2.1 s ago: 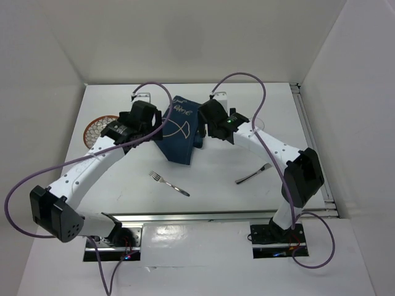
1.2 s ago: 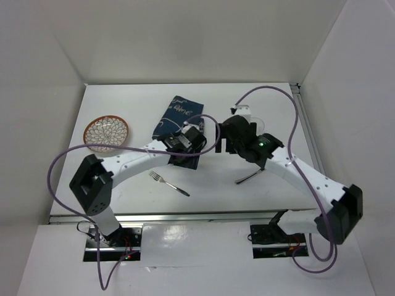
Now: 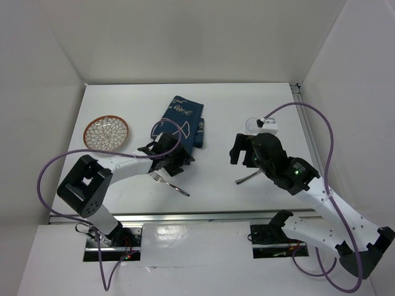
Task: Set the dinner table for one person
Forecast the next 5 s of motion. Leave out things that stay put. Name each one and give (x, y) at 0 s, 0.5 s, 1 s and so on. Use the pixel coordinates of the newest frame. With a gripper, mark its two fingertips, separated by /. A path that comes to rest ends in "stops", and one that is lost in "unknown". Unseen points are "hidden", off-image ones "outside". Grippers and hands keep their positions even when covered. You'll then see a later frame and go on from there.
navy blue cloth placemat: (179, 129) (179, 129) (181, 122) (178, 125) (174, 127) (171, 127) (167, 119) (173, 113) (179, 131) stops
robot's left gripper: (183, 170)/(193, 159) (181, 167)/(189, 159) (180, 150)/(180, 150) (166, 124)/(166, 124) (156, 123)/(156, 123) (150, 121)/(150, 121) (147, 121)/(147, 121) (131, 98)/(131, 98) (131, 144)/(135, 125) (140, 132)/(140, 132) (146, 144)/(146, 144)
robot's right gripper: (231, 152)/(253, 153) (227, 156)/(249, 157) (213, 164)/(233, 162) (194, 152)/(210, 150) (194, 137)/(211, 137) (188, 128)/(202, 130) (188, 124)/(188, 124) (216, 75)/(216, 75) (220, 120)/(234, 119) (196, 136)/(196, 136) (204, 152)/(204, 152)

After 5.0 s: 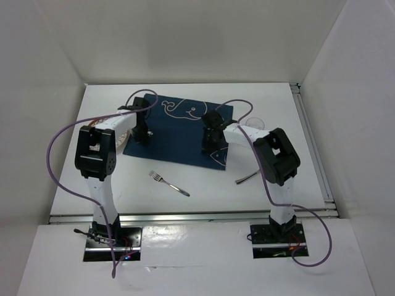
navy blue cloth placemat: (179, 131) (183, 136) (187, 140) (189, 141) stops
patterned plate with brown rim: (106, 134) (106, 134) (106, 134) (106, 134) (106, 134) (106, 134) (106, 134) (106, 134) (112, 132) (144, 128) (189, 129)
robot's left gripper: (146, 144)/(146, 144) (153, 160)/(153, 160) (156, 160)/(156, 160) (158, 161)/(158, 161) (159, 161)/(159, 161) (135, 127)/(152, 119) (93, 164)/(104, 148) (101, 158)/(107, 145) (104, 142)/(104, 142) (124, 130)/(124, 129) (173, 141)/(173, 141)
robot's right gripper: (204, 152)/(204, 152) (219, 157)/(219, 157) (224, 161)/(224, 161) (227, 161)/(227, 161) (228, 159)/(228, 159) (207, 131)/(223, 134) (207, 149)/(223, 151) (209, 151)/(225, 153) (210, 152)/(226, 154) (214, 150)/(231, 152) (229, 145)/(246, 148)

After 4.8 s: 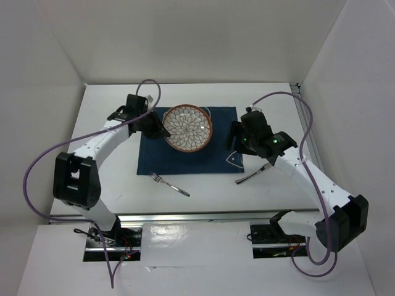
patterned plate with brown rim: (187, 128) (194, 131) (196, 132) (195, 134) stops
clear drinking glass: hidden hidden hidden hidden hidden (254, 129) (254, 129) (255, 119) (230, 107) (226, 108) (226, 110)
robot's left gripper: (168, 134)/(168, 134) (178, 138)/(178, 138) (180, 139)/(180, 139) (178, 141)/(178, 141) (172, 147)/(183, 139) (157, 139)/(174, 131) (142, 139)/(159, 133) (141, 142)/(158, 137) (138, 149)/(154, 143) (135, 154)/(152, 148) (138, 163)/(155, 156)
robot's right gripper: (224, 145)/(241, 148) (232, 147)/(249, 152) (233, 147)/(250, 152) (233, 148)/(250, 152) (233, 146)/(252, 151) (251, 124)/(267, 133) (259, 125)/(268, 131) (265, 121)/(266, 121) (236, 100)/(236, 100) (235, 108)/(236, 108) (225, 105)/(241, 110)

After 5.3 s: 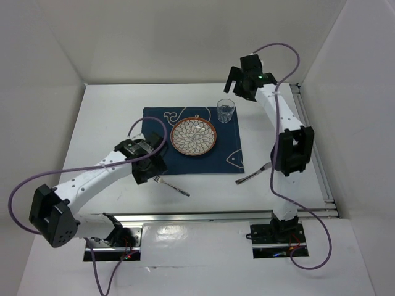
silver fork: (169, 184) (169, 184) (169, 184) (169, 185) (163, 174) (156, 154) (159, 144) (161, 147) stops
robot's left gripper: (146, 180)/(161, 172) (160, 194)/(170, 187) (166, 190)/(175, 182) (170, 188)/(174, 184) (163, 189)/(164, 188) (159, 144)/(161, 144) (157, 144)/(158, 144) (162, 150)/(163, 150) (161, 149)/(162, 149) (152, 138)/(167, 136) (142, 130)/(159, 126)
robot's right gripper: (227, 92)/(246, 97) (237, 100)/(258, 107) (233, 115)/(254, 120) (234, 118)/(254, 123) (234, 120)/(254, 125) (237, 130)/(257, 136) (244, 149)/(264, 157) (247, 161)/(262, 171) (246, 177)/(259, 188) (247, 171)/(258, 182) (252, 174)/(256, 177)

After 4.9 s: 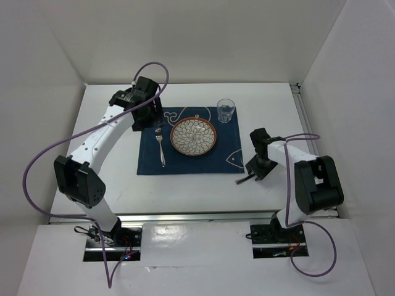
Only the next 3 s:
silver table knife: (257, 172) (258, 167) (249, 153) (231, 144) (228, 146) stops
robot's left gripper: (144, 129)/(161, 125) (142, 131)/(159, 127) (141, 131)/(158, 127) (139, 131)/(156, 127) (138, 132)/(155, 128) stops
robot's right gripper: (250, 173)/(257, 179) (253, 173)/(256, 176) (250, 148)/(253, 149) (228, 150)/(232, 150) (227, 150)/(230, 150) (221, 147)/(234, 146) (237, 123)/(259, 128)

